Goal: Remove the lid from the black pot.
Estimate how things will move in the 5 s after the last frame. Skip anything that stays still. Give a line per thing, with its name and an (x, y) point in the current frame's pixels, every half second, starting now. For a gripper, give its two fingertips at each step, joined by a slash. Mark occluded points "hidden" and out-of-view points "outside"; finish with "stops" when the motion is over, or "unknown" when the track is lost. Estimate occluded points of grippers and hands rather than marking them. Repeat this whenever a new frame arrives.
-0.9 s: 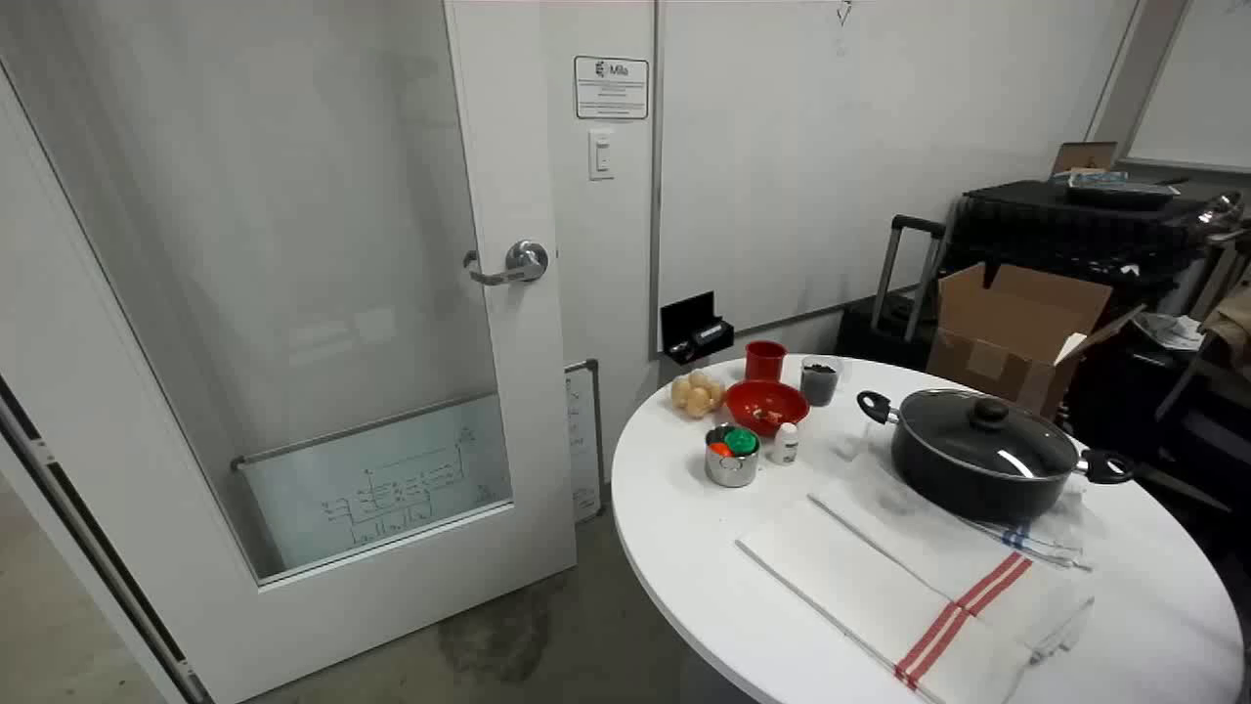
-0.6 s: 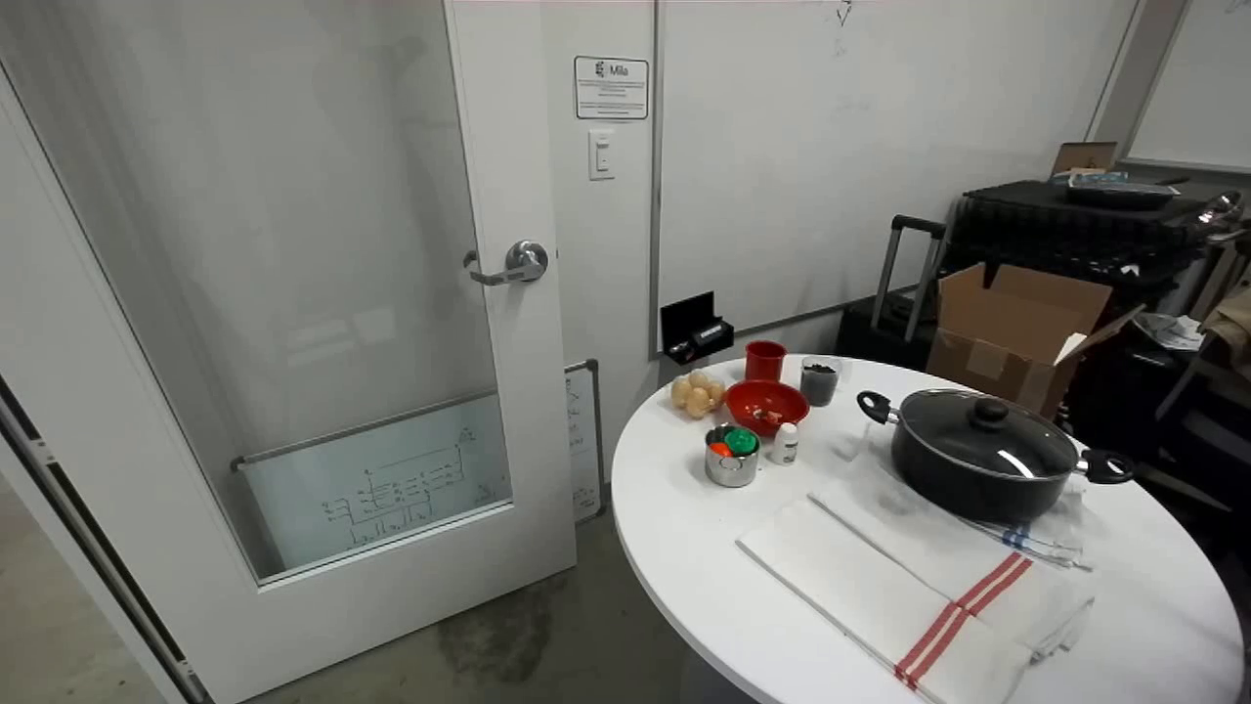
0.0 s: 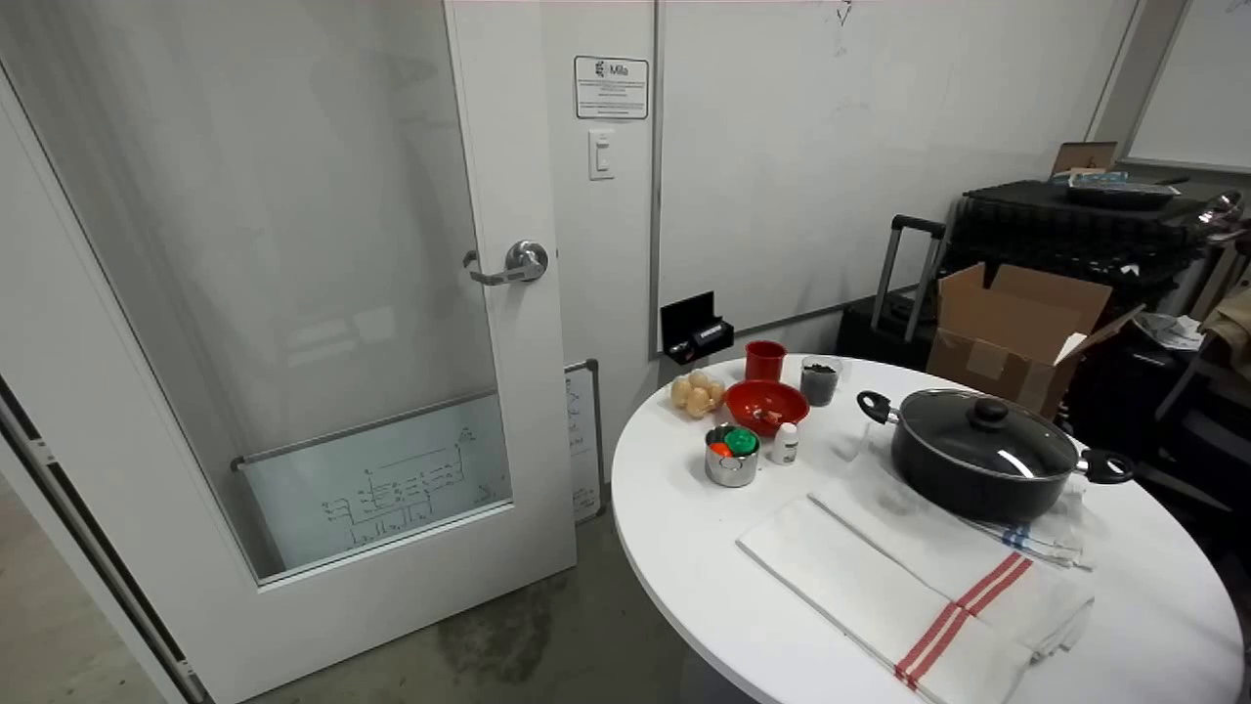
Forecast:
glass lid with black knob: (987, 430) (987, 430) (987, 430) (987, 430) (987, 430) (987, 430) (987, 430) (987, 430) (987, 430) (987, 429) (981, 401)
gripper: outside (1245, 227)/(1207, 247) (1148, 266)/(1120, 284) (1076, 306)/(1050, 325) (1025, 343)/(1003, 364) (1009, 375)/(991, 397) (1008, 396)/(992, 417) (1004, 397)/(989, 419) (996, 405)/(987, 418) (994, 405)/(986, 417) (987, 375)/(979, 386)

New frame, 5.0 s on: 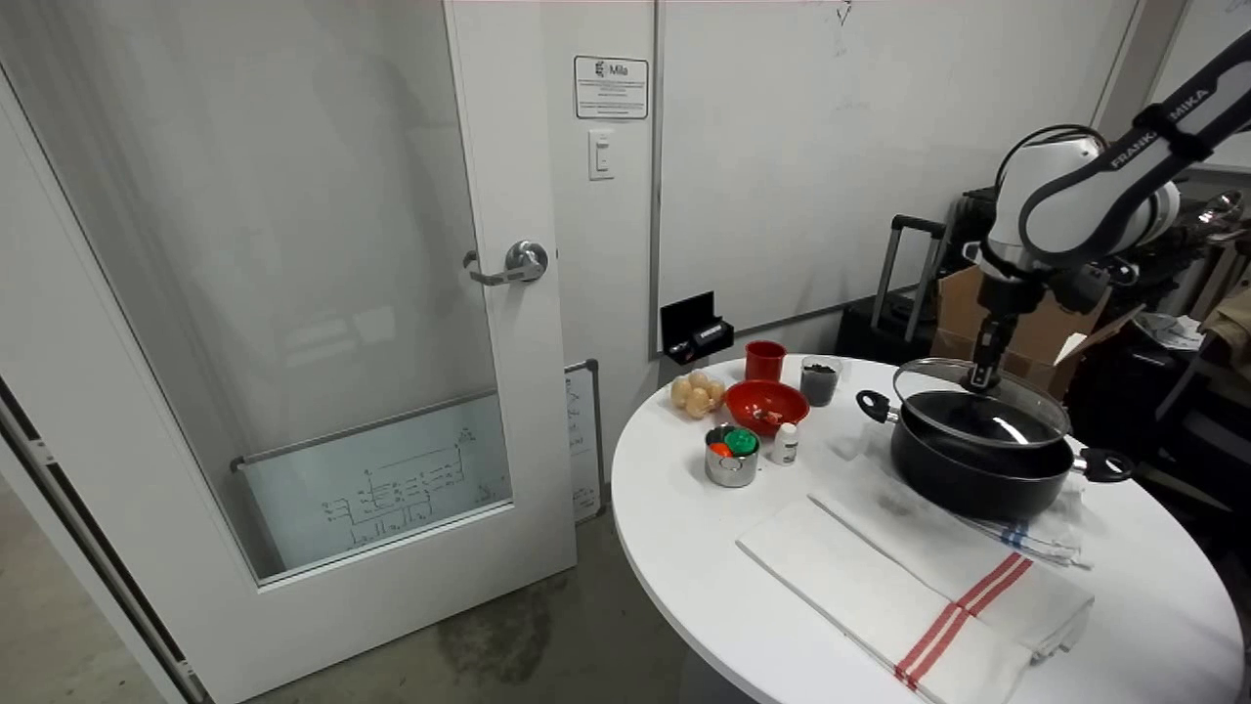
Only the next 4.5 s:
glass lid with black knob: (981, 401) (953, 372) (903, 375) (871, 407) (852, 447) (848, 473) (844, 498) (841, 507) stops
gripper: (987, 375)/(979, 386) (960, 345)/(954, 356) (911, 344)/(909, 357) (873, 373)/(876, 389) (851, 417)/(854, 435) (842, 446)/(845, 464) (843, 470)/(846, 488) (840, 476)/(841, 494) (839, 477)/(840, 495) (833, 455)/(834, 489)

